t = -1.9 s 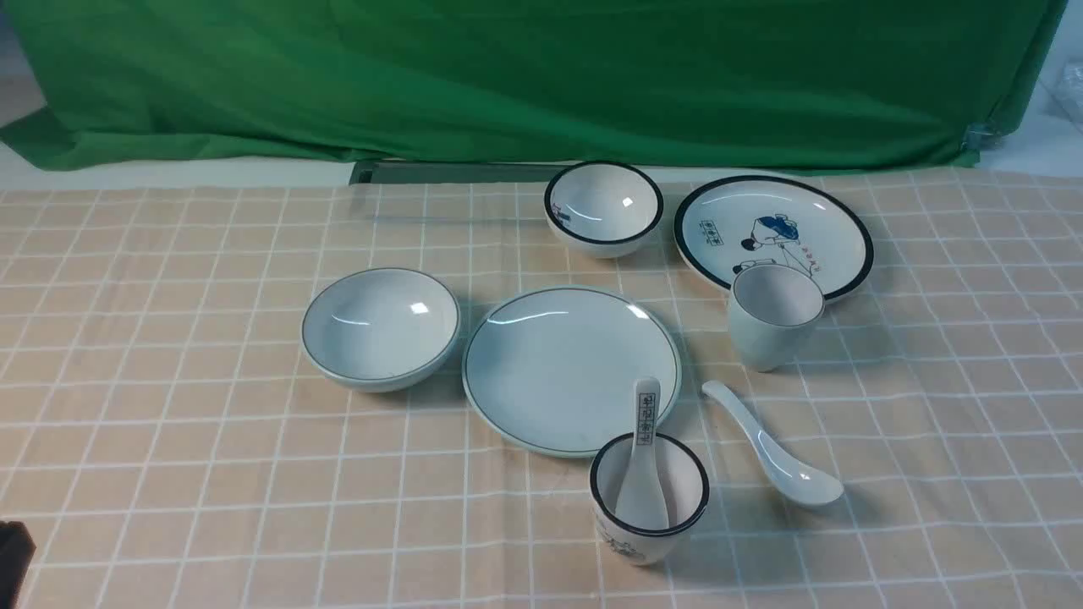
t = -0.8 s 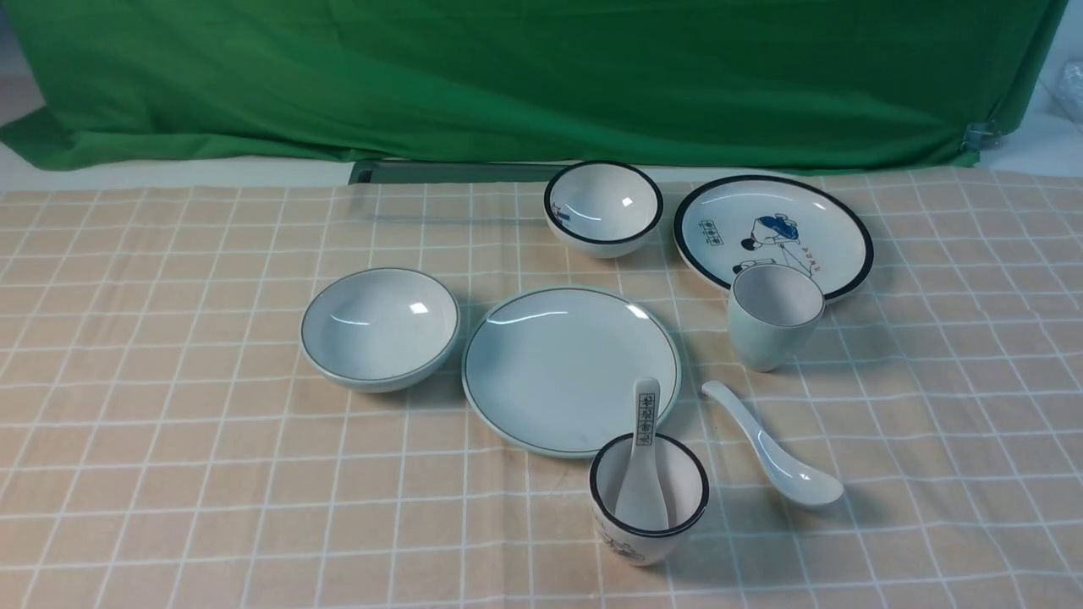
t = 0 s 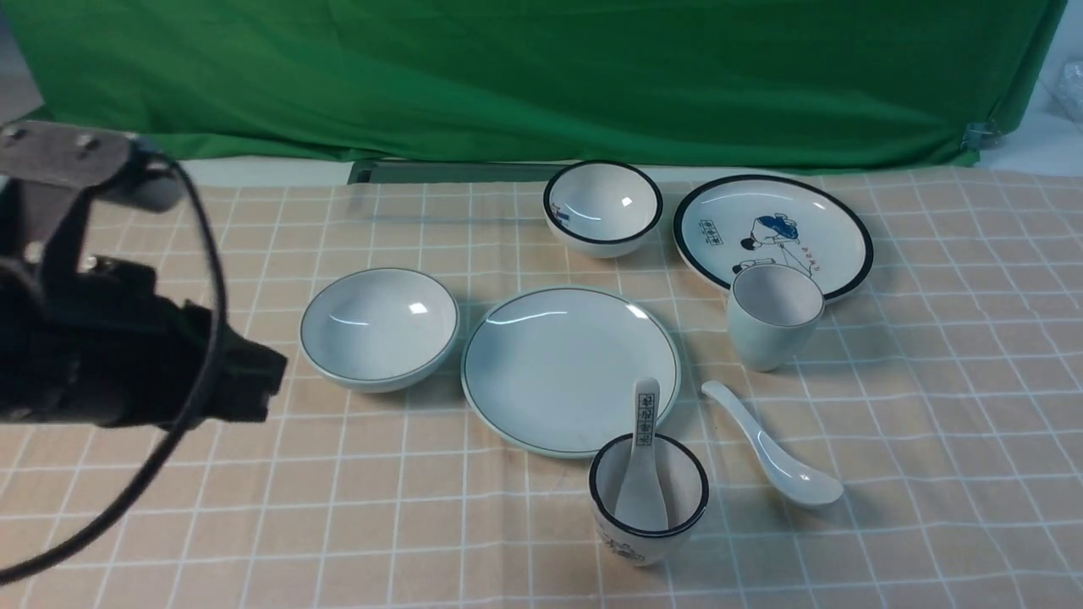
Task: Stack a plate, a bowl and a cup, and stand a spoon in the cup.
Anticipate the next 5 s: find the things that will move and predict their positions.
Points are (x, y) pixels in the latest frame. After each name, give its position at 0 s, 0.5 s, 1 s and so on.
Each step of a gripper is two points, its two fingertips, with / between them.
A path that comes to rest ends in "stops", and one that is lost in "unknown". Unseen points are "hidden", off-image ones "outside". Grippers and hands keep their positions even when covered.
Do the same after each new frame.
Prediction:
pale bowl with thin green rim: (381, 328) (381, 328) (381, 328) (463, 311) (518, 324) (560, 346) (570, 353) stops
plain pale cup: (775, 316) (775, 316) (775, 316) (775, 316) (775, 316) (775, 316) (775, 316) (775, 316) (702, 301) (611, 281) (579, 327)
robot's left gripper: (275, 368)/(276, 368) (410, 342)/(416, 349) (387, 355)/(413, 397) (446, 355)/(449, 358) (581, 392)/(582, 396) (577, 393)/(587, 428) (531, 279)/(559, 313) (276, 431)/(276, 431) (201, 459)/(201, 459) stops
robot's right gripper: outside outside (1058, 588)/(1076, 578) (1056, 596)/(1075, 585) (1056, 597)/(1075, 586) (1049, 594)/(1079, 577) (872, 400)/(913, 379) (726, 299)/(770, 277) (743, 328)/(750, 325) (566, 289)/(574, 284) (540, 342)/(561, 329)

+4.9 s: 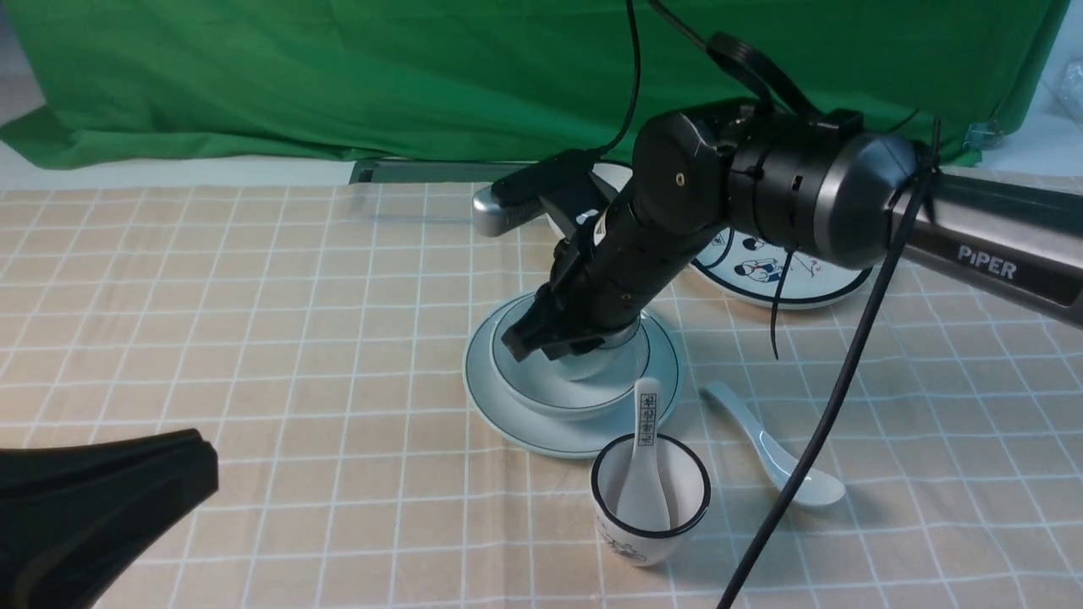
plain white ceramic spoon: (775, 448) (775, 448) (775, 448) (780, 447) (721, 361) (606, 201) (553, 249) (559, 268) (563, 283) stops
robot's left gripper: (202, 459)/(202, 459) (204, 472)/(205, 472) (204, 472)/(205, 473) (204, 472)/(204, 472) (205, 482)/(206, 483) (202, 478)/(202, 478) (201, 477)/(201, 477) (198, 474)/(198, 474) (160, 470)/(161, 470) (186, 496)/(186, 497) (186, 497)/(187, 498)
robot's right gripper: (547, 343)/(558, 337) (567, 310)/(616, 273) (761, 431)/(802, 410) (719, 427)/(756, 408) (747, 397)/(763, 388) (579, 142)/(601, 134) (524, 201)/(543, 194) (513, 231)/(567, 211) (674, 271)/(685, 264) (833, 463)/(843, 454) (1036, 448)/(1039, 447)

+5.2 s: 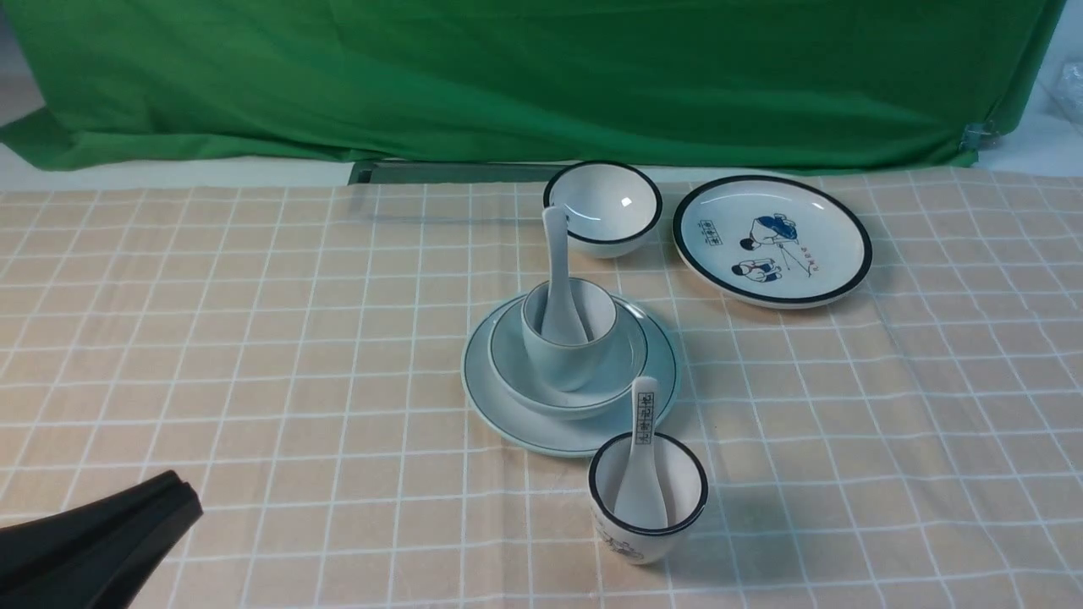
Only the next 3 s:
robot's left gripper: (186, 497)/(187, 498) (186, 497)/(187, 498) (186, 497)/(187, 497) (185, 496)/(186, 497) outside (13, 535)/(14, 535) (13, 535)/(14, 535)

